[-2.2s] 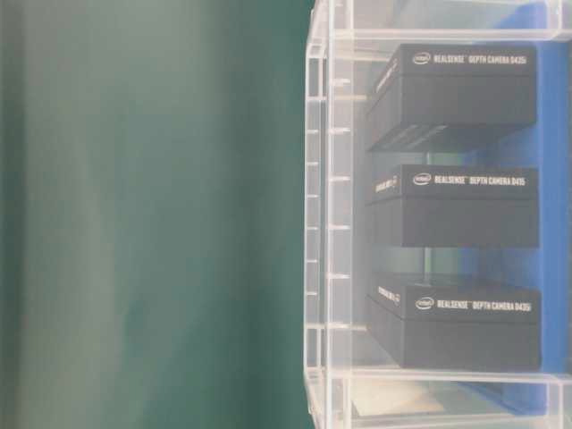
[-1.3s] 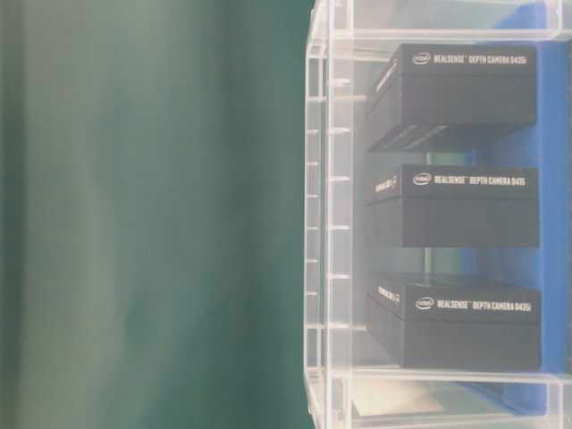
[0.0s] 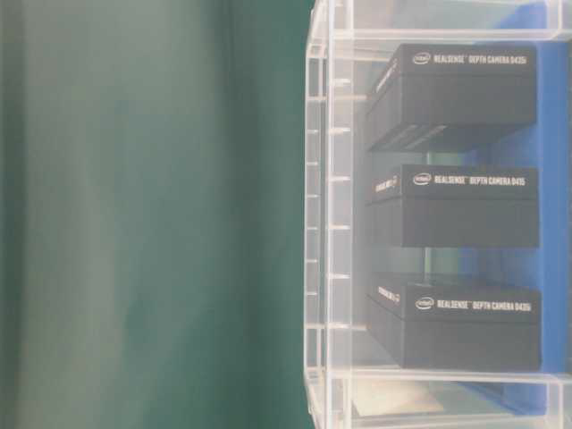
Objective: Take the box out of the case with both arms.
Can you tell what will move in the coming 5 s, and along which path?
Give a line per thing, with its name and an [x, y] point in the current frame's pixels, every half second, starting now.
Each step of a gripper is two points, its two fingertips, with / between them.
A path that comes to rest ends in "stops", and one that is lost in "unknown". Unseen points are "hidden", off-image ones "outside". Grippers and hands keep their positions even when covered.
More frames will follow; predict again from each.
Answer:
left gripper: outside outside outside outside outside outside outside outside [221, 425]/[225, 427] [231, 310]/[239, 389] [246, 291]/[254, 373]
right gripper: outside outside outside outside outside outside outside outside [270, 31]/[279, 0] [273, 119]/[284, 43] [280, 129]/[291, 52]

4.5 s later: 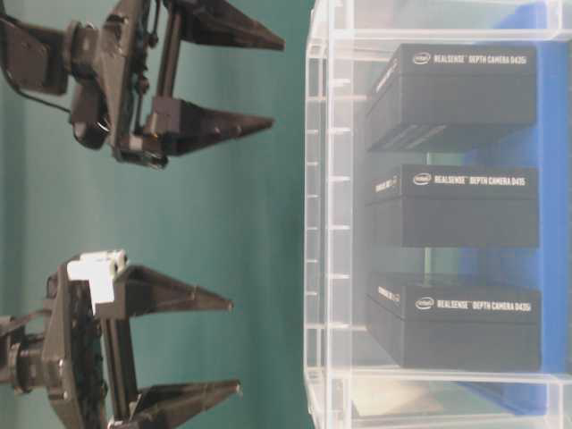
left gripper: [231, 306]/[240, 387] [246, 291]/[254, 372] [261, 276]/[269, 358] [276, 261]/[283, 343] [283, 265]/[289, 346] [284, 265]/[290, 347] [296, 271]/[300, 352] [331, 272]/[334, 353] [366, 273]/[368, 355] [388, 272]/[390, 355] [387, 270]/[391, 352]
right gripper: [273, 122]/[284, 45] [280, 129]/[291, 52] [288, 136]/[298, 59] [296, 143]/[306, 66] [296, 146]/[306, 69] [298, 147]/[307, 70] [305, 147]/[312, 71] [336, 148]/[342, 72] [368, 150]/[373, 73] [390, 151]/[393, 74] [396, 152]/[397, 76]

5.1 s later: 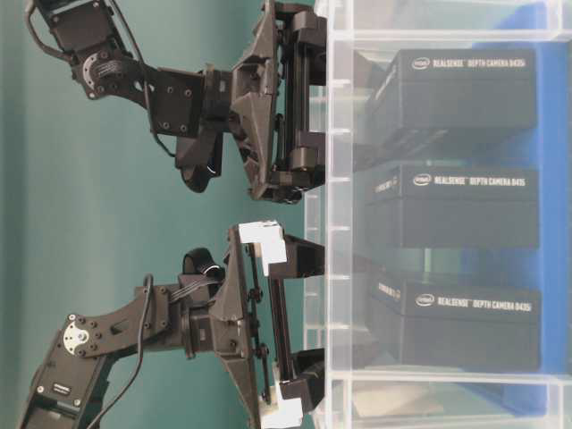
black RealSense D435i box: [451, 103] [452, 115] [453, 111] [445, 106] [402, 99] [358, 92] [294, 93] [243, 92] [197, 92] [151, 91] [142, 91]
black RealSense D435i box: [456, 321] [457, 332] [457, 331] [451, 328] [418, 320] [384, 312] [293, 305] [240, 305] [199, 307] [158, 309] [150, 309]
left gripper: [387, 269]/[391, 351] [390, 282]/[393, 361] [391, 285]/[394, 362] [386, 286]/[388, 360] [356, 277]/[358, 351] [326, 269]/[327, 342] [240, 265]/[239, 340] [192, 266]/[188, 341] [155, 268]/[148, 343] [118, 270]/[108, 345] [111, 270]/[100, 346]
right gripper: [396, 152]/[397, 76] [390, 163]/[396, 89] [391, 157]/[396, 85] [383, 152]/[389, 81] [343, 146]/[347, 75] [302, 140]/[305, 70] [239, 139]/[242, 67] [192, 138]/[192, 65] [149, 136]/[147, 63] [107, 135]/[102, 61] [98, 135]/[93, 60]

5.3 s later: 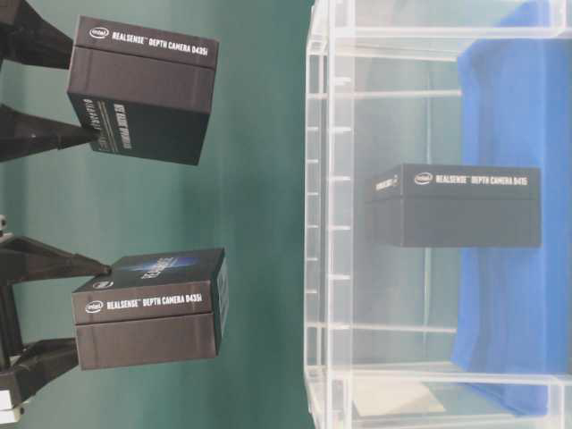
black RealSense D435i box: [142, 90] [142, 90] [140, 81] [122, 57] [94, 24] [67, 0] [67, 0] [68, 0] [68, 0] [68, 0] [172, 0]
black RealSense D435i box: [150, 309] [149, 309] [146, 306] [130, 315] [105, 332] [82, 388] [88, 419] [107, 427] [114, 427] [116, 427] [225, 427]
left gripper: [111, 270]/[100, 346] [110, 270]/[99, 346] [105, 265]/[93, 345] [75, 262]/[63, 359] [29, 260]/[17, 384] [0, 290]/[0, 427] outside outside outside [7, 361]/[1, 427] [115, 356]/[110, 427]
right gripper: [98, 135]/[93, 60] [97, 135]/[92, 60] [94, 129]/[86, 52] [64, 100]/[55, 32] [18, 57]/[9, 5] outside outside outside outside outside [143, 0]/[147, 0]

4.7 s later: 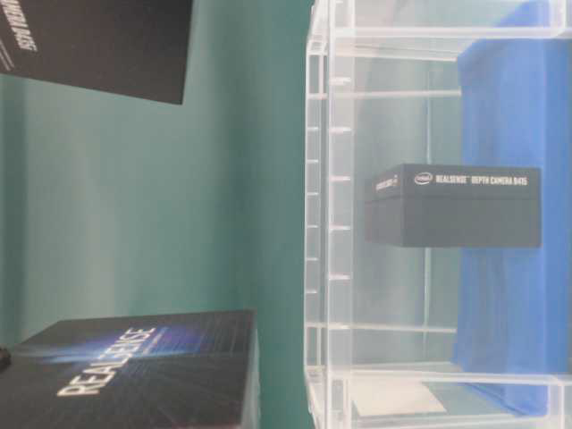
black RealSense D435i box: [68, 0] [234, 0] [503, 13] [539, 18] [568, 23] [569, 28] [570, 32] stops
black RealSense D435i box: [116, 427] [290, 427] [534, 427] [556, 427] [570, 427] stops
left gripper: [10, 357]/[3, 427] [177, 356]/[174, 427] [462, 409]/[462, 427] [524, 403]/[524, 427] [545, 394]/[545, 427] [407, 374]/[405, 427] [269, 353]/[266, 427] [148, 336]/[145, 427] [108, 332]/[104, 427] [83, 330]/[79, 427] outside
right gripper: outside [143, 0]/[147, 0] [467, 27]/[471, 0] [522, 29]/[527, 0] [543, 34]/[548, 0] [428, 45]/[433, 0] [313, 57]/[318, 0] [206, 66]/[211, 0] [136, 64]/[140, 0] [92, 63]/[97, 0] outside

